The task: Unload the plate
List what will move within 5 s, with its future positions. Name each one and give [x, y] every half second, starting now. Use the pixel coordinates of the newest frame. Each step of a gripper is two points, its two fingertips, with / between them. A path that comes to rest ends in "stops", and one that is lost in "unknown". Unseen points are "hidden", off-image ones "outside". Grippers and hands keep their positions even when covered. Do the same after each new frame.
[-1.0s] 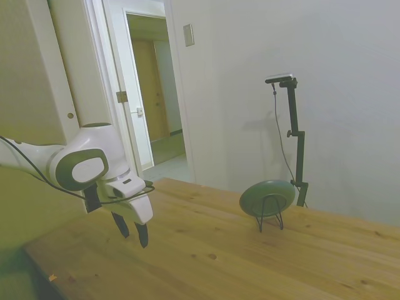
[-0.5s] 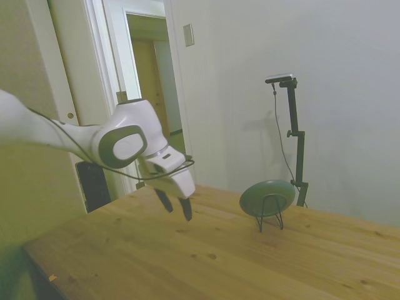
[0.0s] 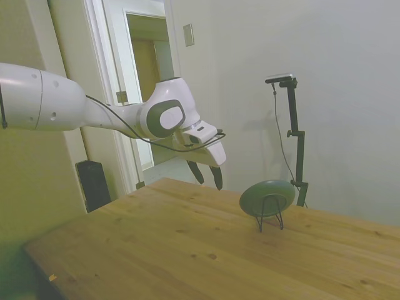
green plate: [267, 198] [267, 198] [267, 198] [267, 198] [267, 198] [267, 198] [267, 198] [265, 197] [255, 191] [238, 174] [197, 177]
black wire plate stand: [269, 213] [269, 213] [269, 213] [269, 213] [269, 213] [269, 213] [269, 213] [266, 213] [254, 211] stops
gripper: [225, 192]/[208, 185] [238, 180]/[224, 173] [256, 173]/[243, 168] [263, 176]/[250, 175] [267, 183]/[254, 181] [269, 184]/[256, 182] [269, 185]/[255, 183] [264, 185]/[262, 184] [262, 181]/[262, 181] [243, 156]/[243, 156] [199, 154]/[199, 154]

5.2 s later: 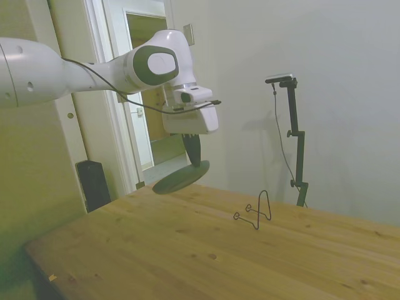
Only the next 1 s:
green plate: [181, 178] [186, 207] [192, 237]
gripper: [198, 165]/[198, 165] [212, 218]/[212, 218] [214, 248]/[214, 248]

